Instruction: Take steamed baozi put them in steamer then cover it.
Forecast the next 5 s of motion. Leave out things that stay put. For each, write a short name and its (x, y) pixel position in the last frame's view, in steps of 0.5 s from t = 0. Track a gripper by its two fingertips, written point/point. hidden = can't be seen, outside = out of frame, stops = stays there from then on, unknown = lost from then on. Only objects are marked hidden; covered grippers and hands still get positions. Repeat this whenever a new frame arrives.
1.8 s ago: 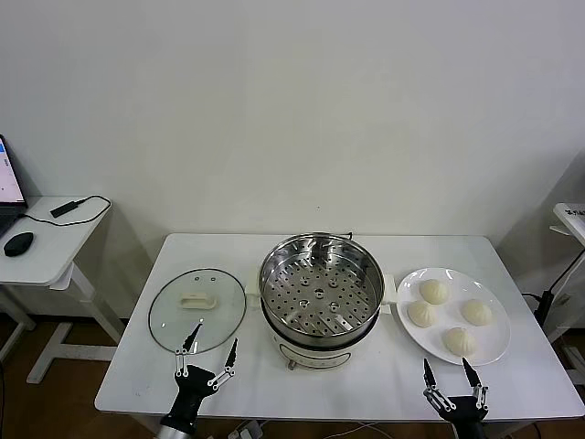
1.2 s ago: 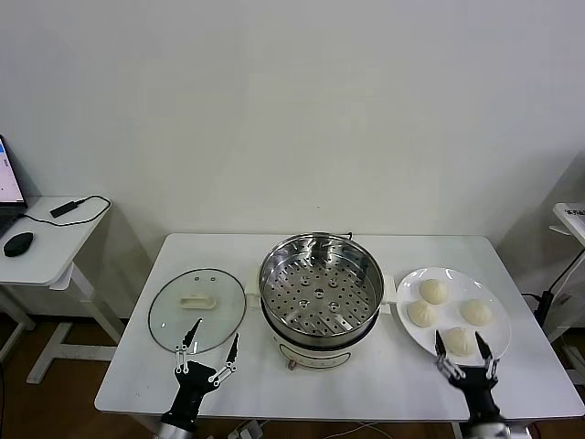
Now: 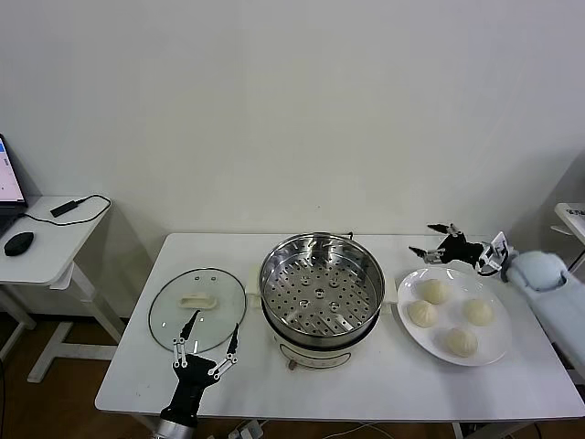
white baozi: (434, 291) (434, 291) (434, 291) (434, 291) (433, 291) (407, 255) (371, 237) (328, 247) (319, 258) (315, 263) (315, 263)
robot's left gripper: (197, 311)/(237, 325) (193, 310)/(234, 323) (190, 311)/(232, 324) (190, 312)/(232, 324) (189, 311)/(231, 323) (188, 308)/(230, 320) (186, 308)/(229, 320) (186, 307)/(229, 319) (183, 304)/(227, 316) (180, 303)/(223, 315) (187, 304)/(230, 316)
robot's right gripper: (429, 237)/(415, 261) (443, 270)/(446, 299) (443, 275)/(450, 303) (436, 276)/(444, 303) (437, 278)/(444, 300) (412, 239)/(426, 260) (347, 224)/(370, 238) (317, 249)/(342, 254) (309, 259)/(335, 263) (313, 254)/(345, 262) (384, 231)/(409, 258)

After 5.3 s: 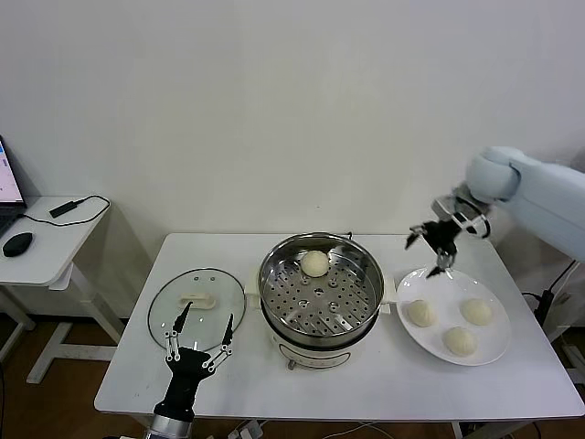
white baozi: (421, 313) (421, 313) (421, 313) (422, 309) (424, 289) (373, 259) (330, 267) (295, 285) (290, 293) stops
robot's right gripper: (418, 257)/(437, 287) (429, 288)/(441, 318) (422, 297)/(431, 326) (422, 301)/(429, 325) (420, 270)/(429, 293) (364, 243)/(377, 266) (313, 261)/(326, 285) (291, 274)/(303, 297) (285, 276)/(299, 305) (322, 253)/(338, 284) (426, 259)/(444, 291)

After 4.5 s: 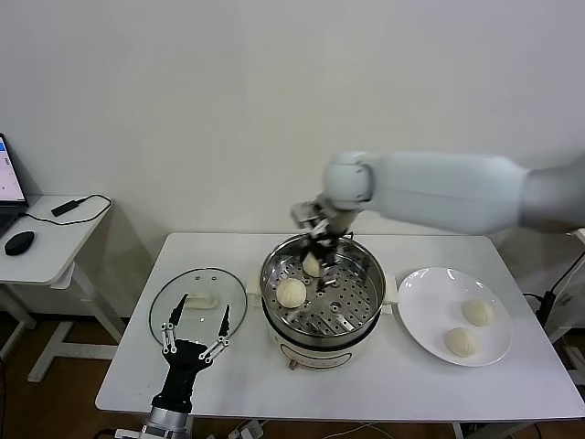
white baozi: (460, 341) (460, 341) (460, 341) (456, 330) (451, 316) (446, 303) (388, 271) (342, 286) (337, 305) (335, 315) (335, 318)
robot's right gripper: (322, 253)/(338, 284) (426, 259)/(444, 291) (459, 298)/(476, 330) (460, 321)/(477, 353) (460, 327)/(473, 353) (445, 295)/(461, 320) (374, 253)/(399, 272) (331, 283)/(362, 289) (326, 304)/(356, 302) (326, 316)/(356, 311) (321, 318)/(358, 311)

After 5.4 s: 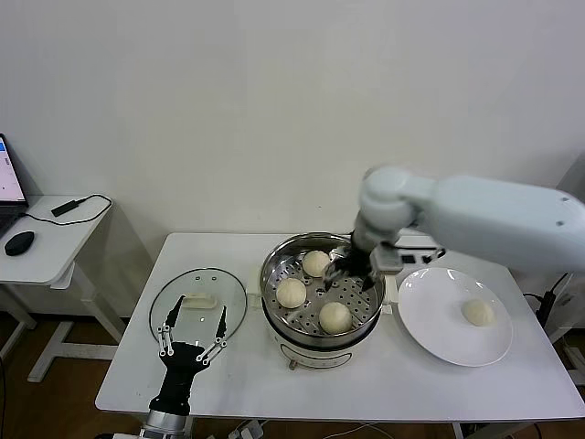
white baozi: (477, 312) (477, 312) (477, 312) (477, 312) (477, 312) (478, 305) (456, 284) (402, 258) (370, 257) (353, 271) (351, 280)
robot's right gripper: (336, 281)/(374, 285) (424, 236)/(449, 266) (480, 263)/(493, 294) (484, 288)/(494, 318) (479, 298)/(487, 327) (480, 298)/(487, 322) (462, 263)/(472, 287) (398, 234)/(410, 258) (356, 247)/(369, 271) (349, 261)/(363, 284) (351, 270)/(364, 293)

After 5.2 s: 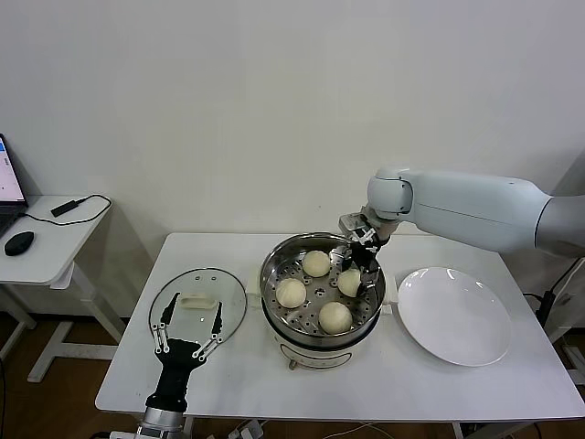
robot's left gripper: (176, 294)/(220, 304) (175, 294)/(220, 304) (174, 291)/(219, 301) (166, 283)/(211, 294) (158, 280)/(200, 293) (173, 298)/(196, 317) (182, 297)/(193, 317) (188, 286)/(196, 305) (195, 280)/(202, 299) (197, 273)/(203, 292) (198, 275)/(202, 287)
robot's right gripper: (350, 271)/(364, 294) (348, 267)/(365, 295) (325, 234)/(335, 269) (355, 140)/(328, 171) (458, 181)/(418, 188) (499, 253)/(458, 252) (505, 287)/(464, 284) (503, 298)/(462, 294) stops

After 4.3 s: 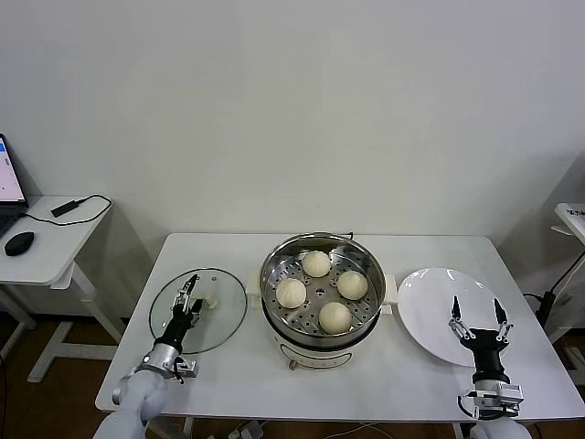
glass lid with cream handle: (197, 311) (197, 311) (197, 311) (192, 310) (177, 274) (217, 258) (281, 265) (310, 275) (320, 279) (322, 282) (322, 284)
robot's left gripper: (197, 275)/(203, 294) (197, 272)/(203, 289) (201, 280)/(203, 285) (196, 281)/(197, 284) (161, 244)/(163, 247) (205, 216)/(207, 220) (278, 224)/(280, 228) (313, 235)/(313, 239) (324, 237)/(324, 241) (327, 241)/(327, 245) (327, 244)/(327, 248)
robot's right gripper: (500, 301)/(459, 298) (500, 300)/(459, 296) (499, 297)/(459, 293) (500, 297)/(459, 293) (493, 294)/(453, 292) (490, 293)/(450, 291) (479, 293)/(441, 293) (472, 295)/(435, 295) stops

